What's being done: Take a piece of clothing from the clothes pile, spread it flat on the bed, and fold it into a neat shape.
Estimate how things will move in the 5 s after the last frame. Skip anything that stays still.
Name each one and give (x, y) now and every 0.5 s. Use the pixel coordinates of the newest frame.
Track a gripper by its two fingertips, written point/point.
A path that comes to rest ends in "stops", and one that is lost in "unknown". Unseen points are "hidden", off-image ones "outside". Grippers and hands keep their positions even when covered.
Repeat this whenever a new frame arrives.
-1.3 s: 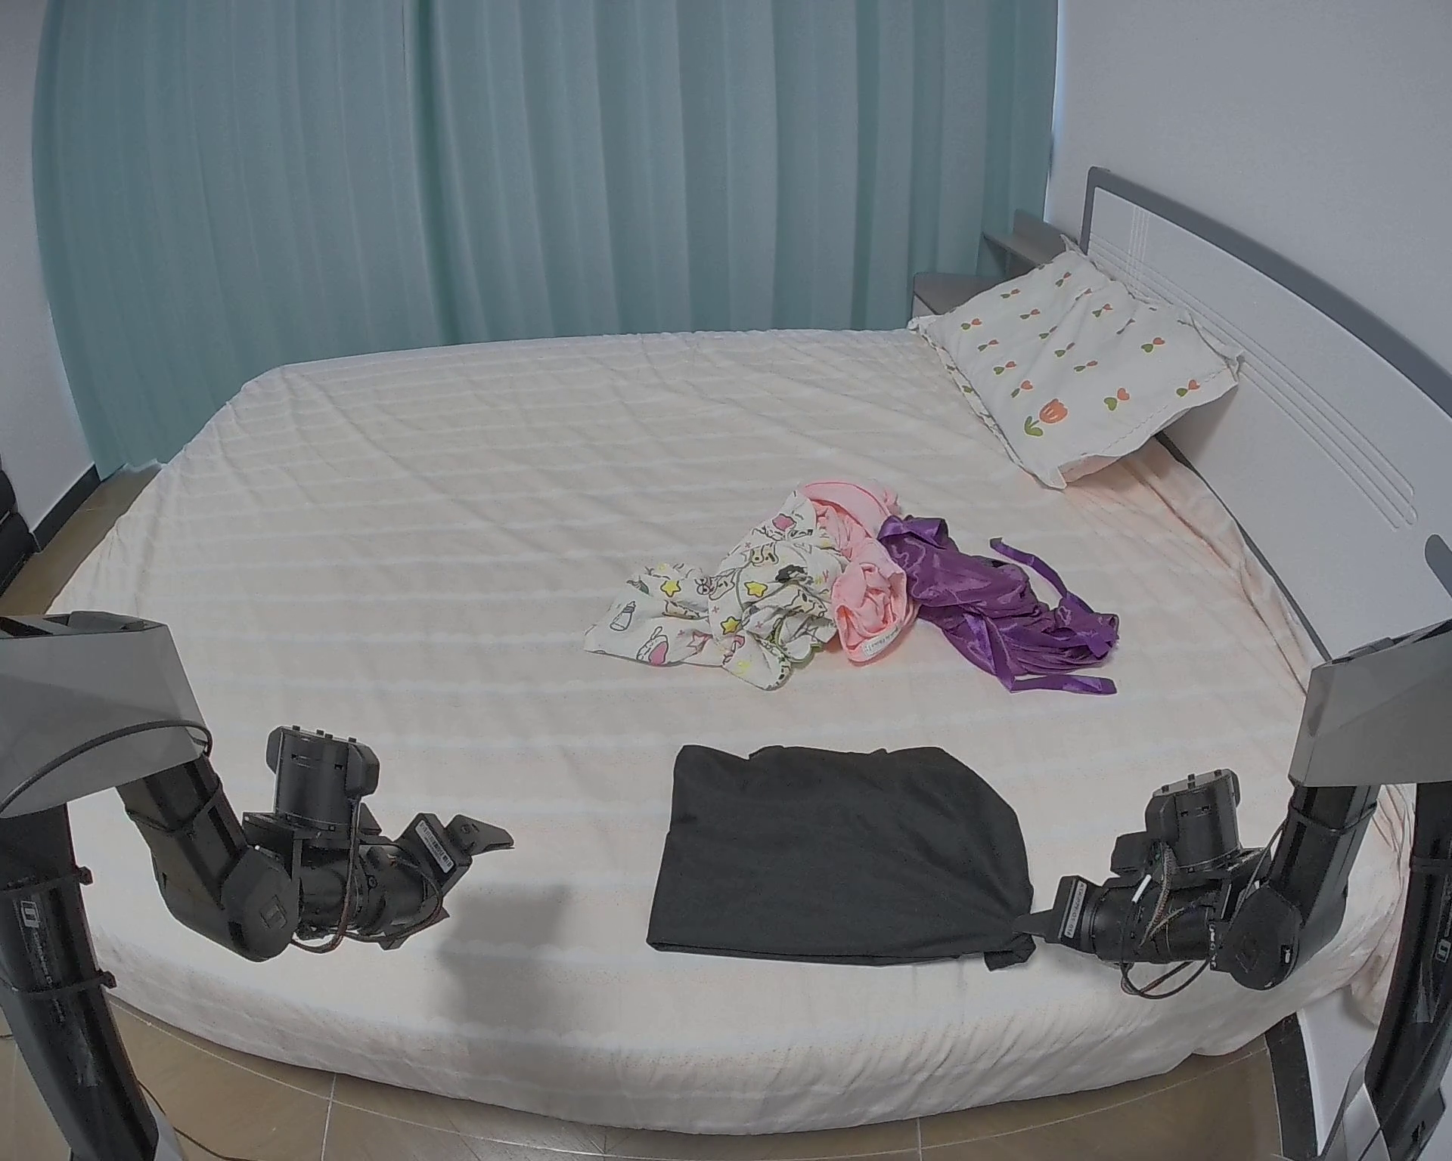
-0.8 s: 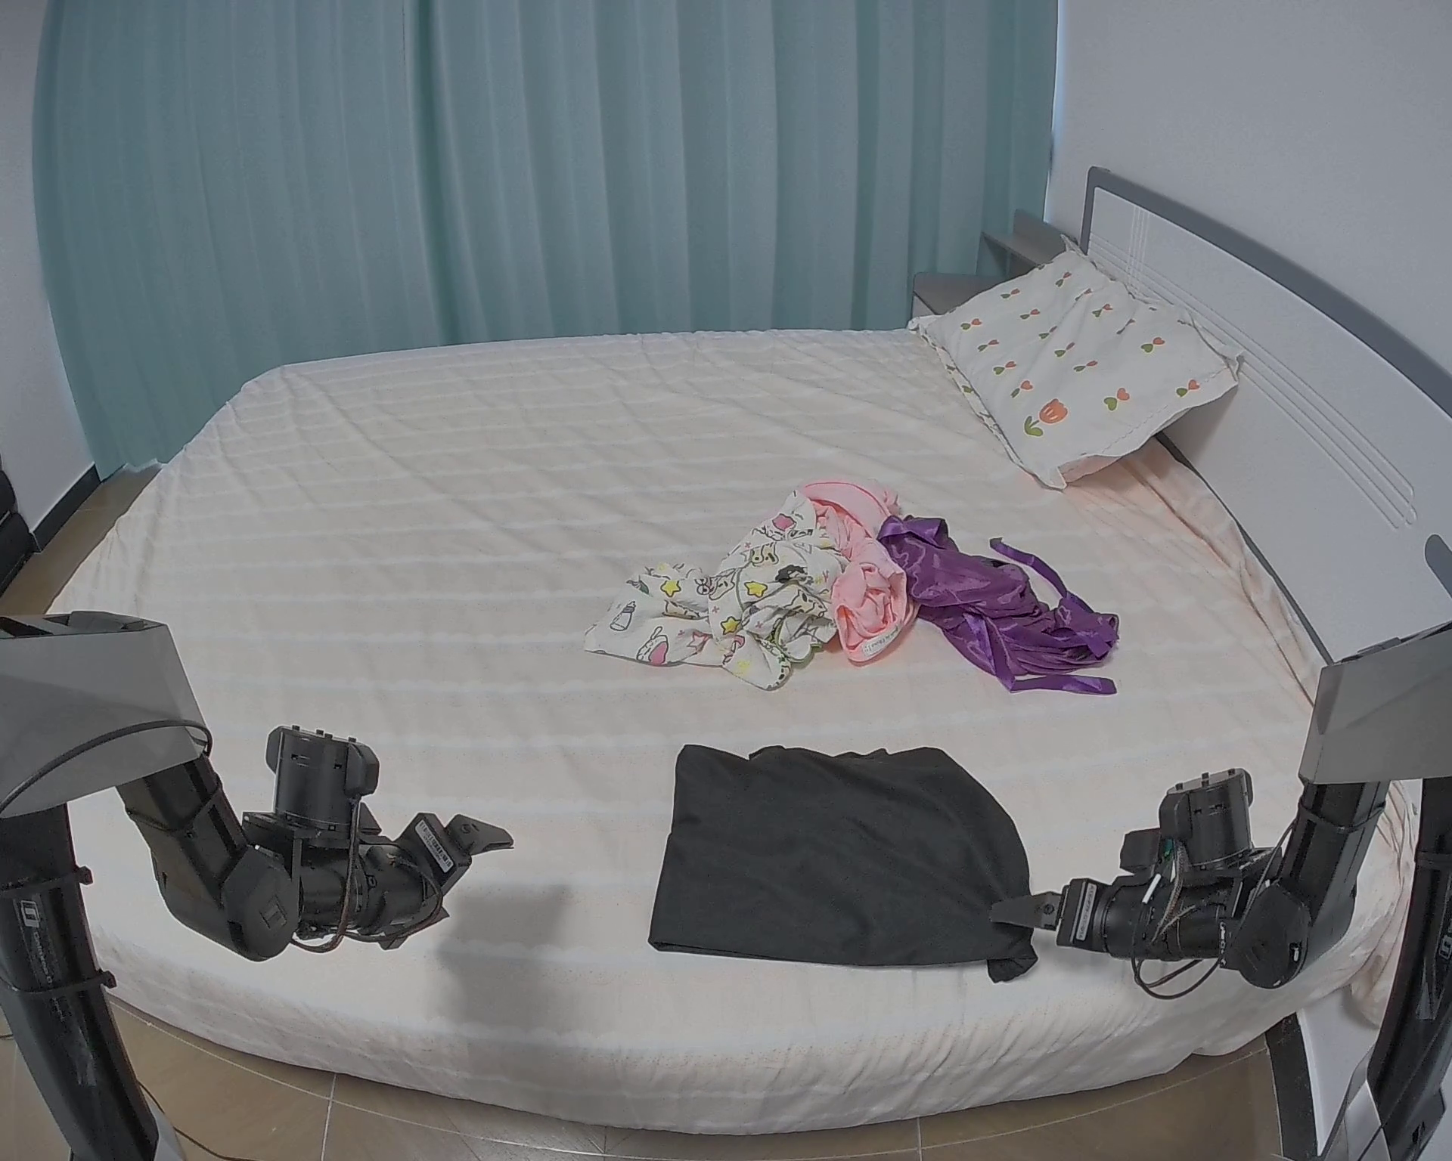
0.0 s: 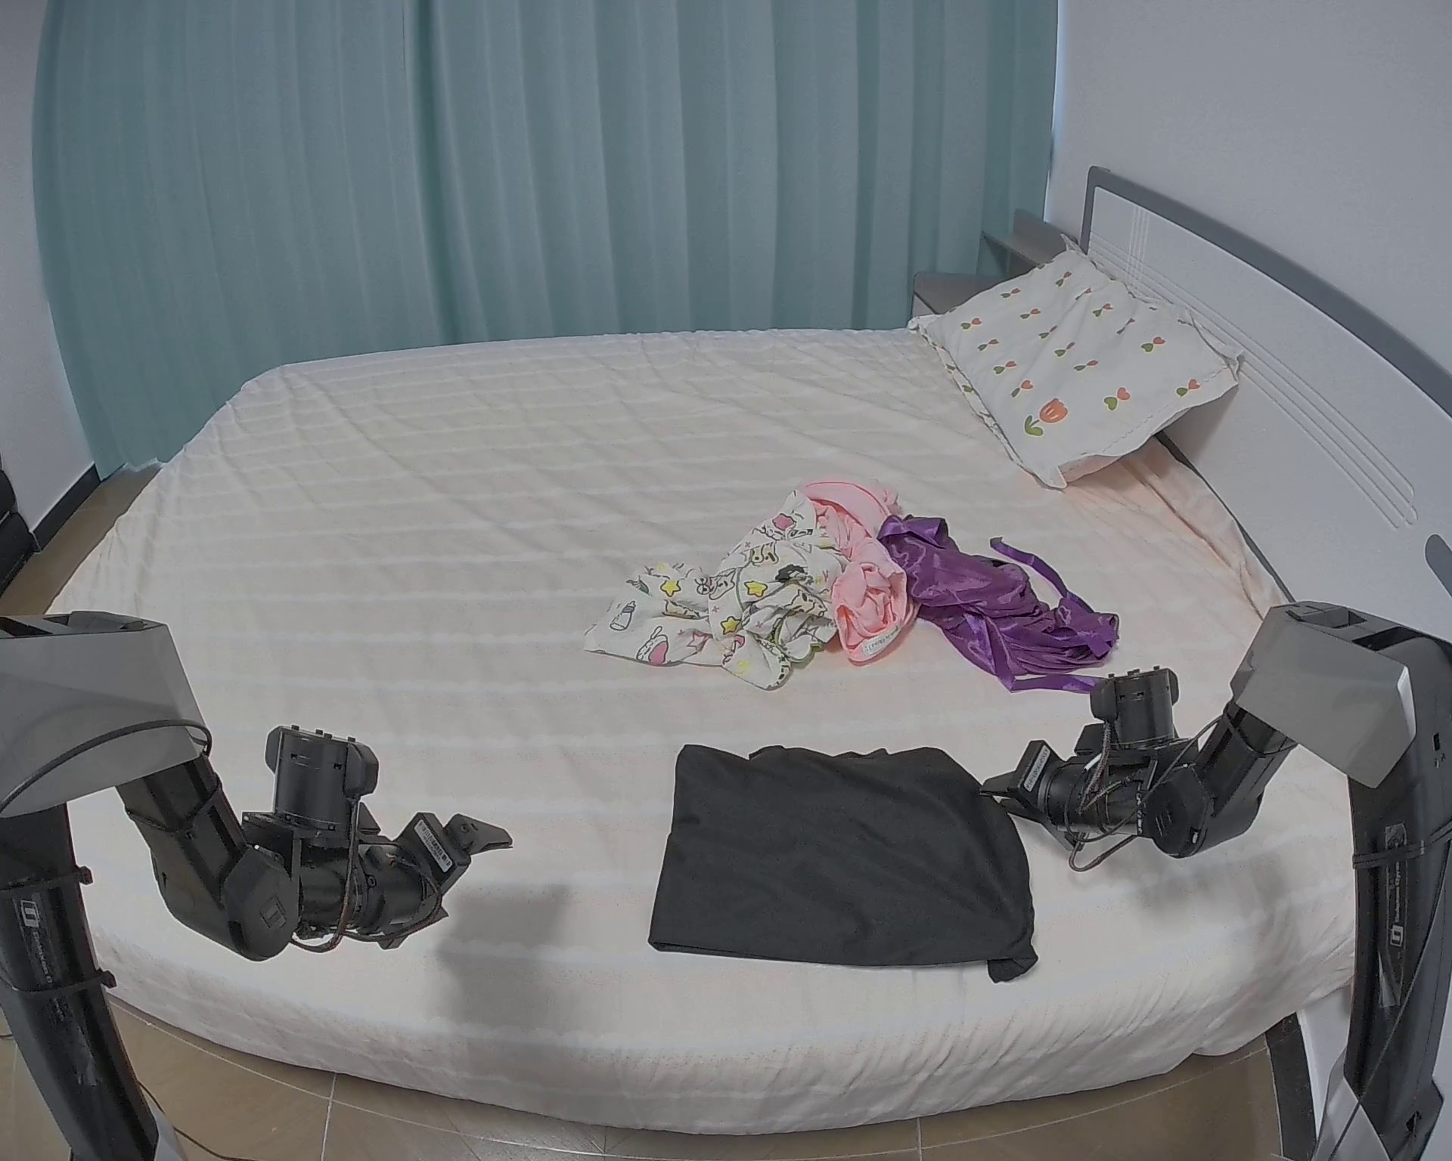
robot's left gripper: (444, 910)/(507, 841) (444, 909)/(507, 840) (442, 910)/(506, 841) (431, 869)/(497, 798) (283, 777)/(354, 704) (65, 809)/(119, 762) outside/(9, 850) outside/(70, 941) (30, 946)/(125, 983) (58, 952)/(155, 1008) (86, 962)/(191, 1044)
robot's right gripper: (986, 785)/(1003, 801) (1007, 770)/(1010, 773) (997, 751)/(1047, 805) (1053, 739)/(1112, 795) (1193, 691)/(1258, 730) (1338, 804)/(1391, 804) (1331, 985)/(1400, 931) (1362, 979)/(1432, 924) (1348, 1003)/(1418, 933) (1367, 977)/(1444, 926) (1359, 985)/(1436, 929)

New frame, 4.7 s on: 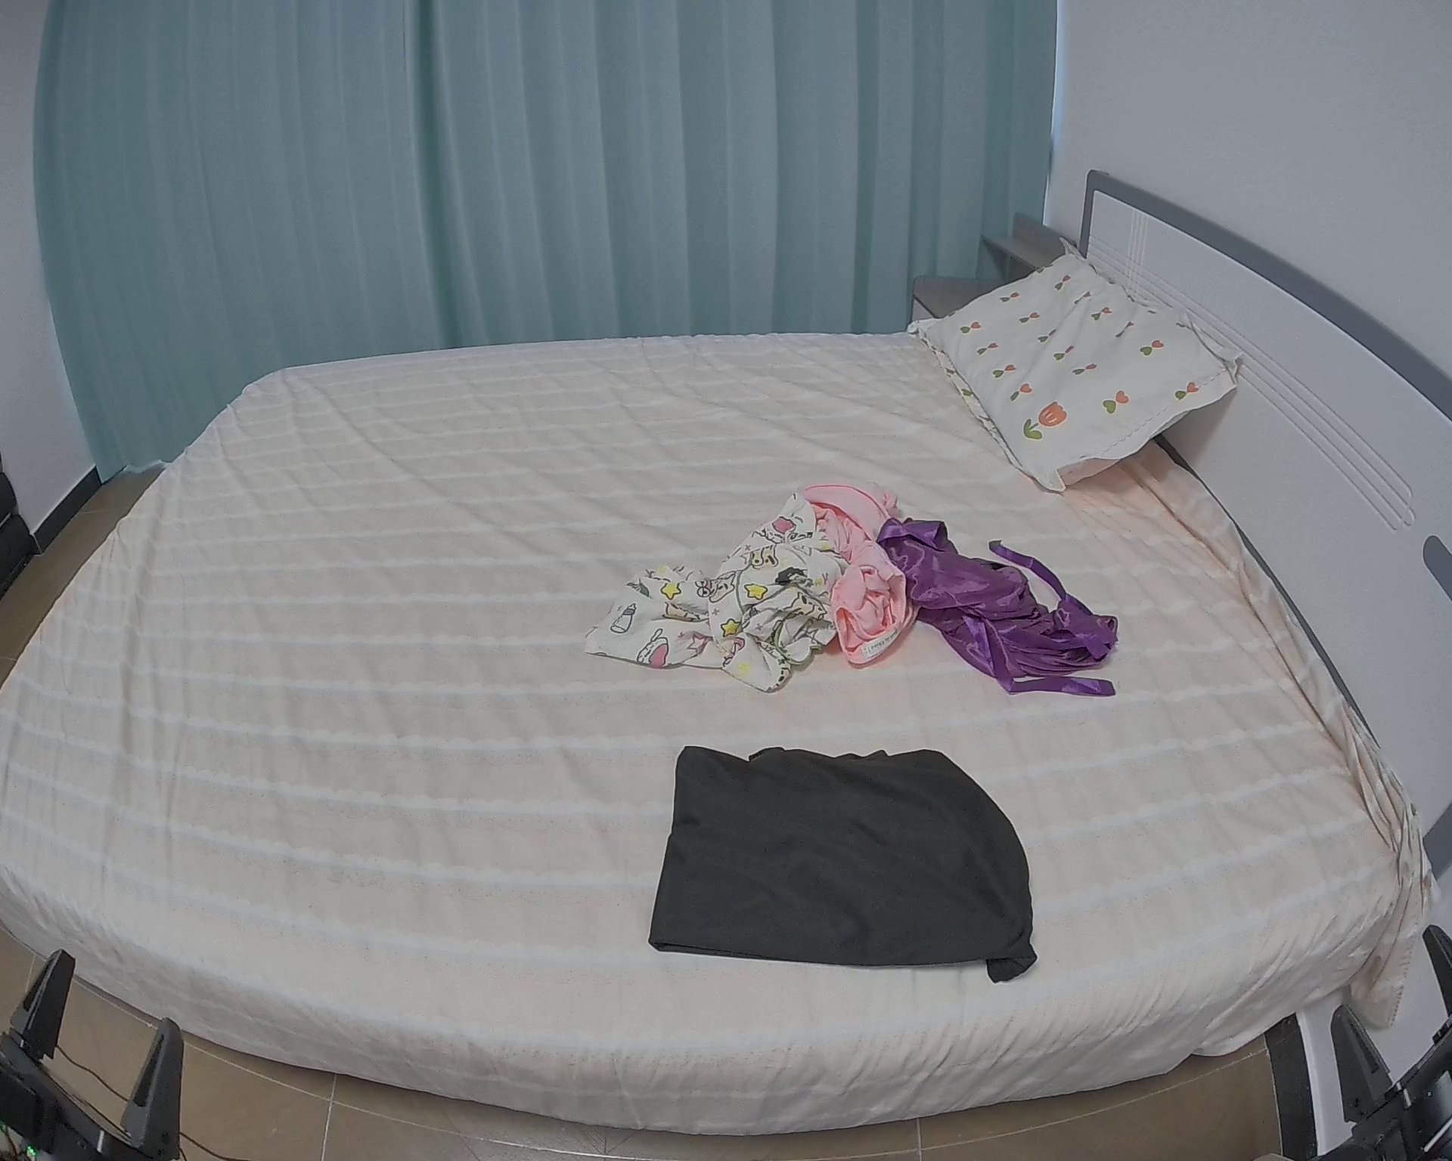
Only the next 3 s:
robot's left gripper: (66, 954)/(166, 1019) (84, 961)/(189, 1042) (71, 953)/(184, 1034) stops
robot's right gripper: (1346, 1001)/(1429, 929) (1373, 972)/(1449, 927) (1334, 1018)/(1428, 919) (1356, 988)/(1445, 909) (1339, 1012)/(1418, 930) (1359, 983)/(1438, 926) (1358, 984)/(1436, 927)

